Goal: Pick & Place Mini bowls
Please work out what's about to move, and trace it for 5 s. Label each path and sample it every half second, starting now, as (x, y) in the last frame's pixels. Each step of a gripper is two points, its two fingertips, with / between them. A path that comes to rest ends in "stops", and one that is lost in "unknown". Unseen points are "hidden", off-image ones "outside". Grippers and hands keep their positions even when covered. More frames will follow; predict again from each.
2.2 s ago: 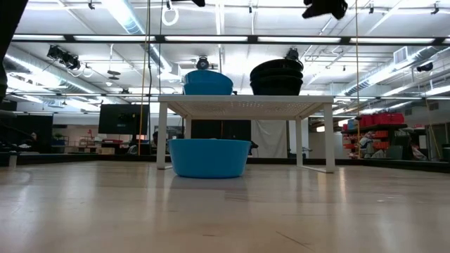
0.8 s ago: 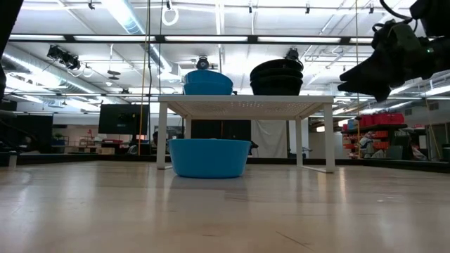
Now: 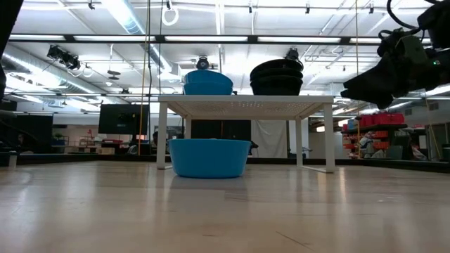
blue bowl: (210, 158) (210, 158) (210, 158) (210, 158) (210, 158) (210, 158) (210, 158) (209, 158) (201, 159) (190, 107) (178, 34)
robot's left gripper: outside outside outside (177, 49)/(194, 41) (167, 82)/(188, 79) (155, 120)/(180, 118) (159, 147)/(182, 145) (158, 172)/(183, 170) (153, 174)/(161, 174) (134, 160)/(135, 160) (151, 76)/(151, 76)
robot's right gripper: (343, 86)/(340, 94) (346, 69)/(343, 78) stops

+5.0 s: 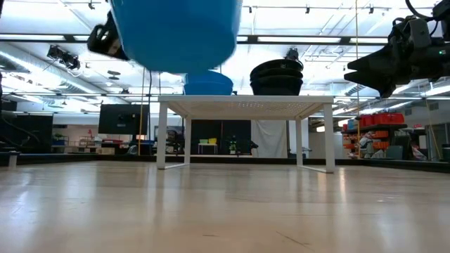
blue bowl: (177, 30) hidden hidden (200, 19) (206, 54) (206, 71) (203, 79) stops
robot's left gripper: (151, 71)/(152, 71) (161, 5)/(162, 5) outside (184, 39)/(184, 39) (191, 66)/(191, 66) (190, 84)/(190, 84) (182, 85)/(187, 84) (181, 78)/(192, 75) (184, 75)/(193, 73) (180, 84)/(190, 83) (175, 81)/(184, 80)

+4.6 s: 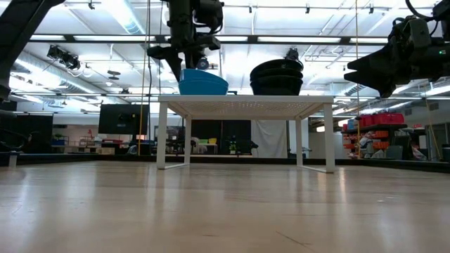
robot's left gripper: (180, 84)/(189, 83) (174, 80)/(184, 79) (174, 76)/(183, 75) (174, 80)/(183, 79) (173, 84)/(182, 84) (185, 75)/(194, 74) (179, 76)/(188, 75) (181, 79)/(188, 79) (178, 87)/(184, 87) (188, 62)/(194, 61) (177, 68)/(182, 68)

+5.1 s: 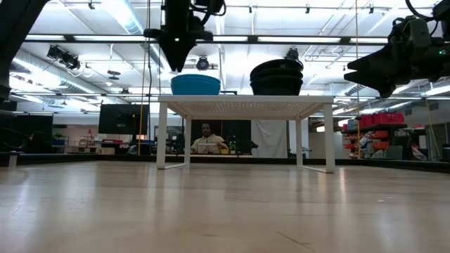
blue bowl: (195, 86) (195, 86) (205, 86) (209, 86) stops
stack of blue bowls: (195, 88) (195, 88) (205, 88) (209, 88) stops
robot's left gripper: (174, 71)/(179, 72) (158, 91)/(164, 92) (174, 97)/(181, 97) (164, 80)/(168, 80) (161, 71)/(161, 70) (151, 77)/(151, 77) (128, 98)/(128, 98) (119, 103)/(119, 103) (116, 69)/(116, 69) stops

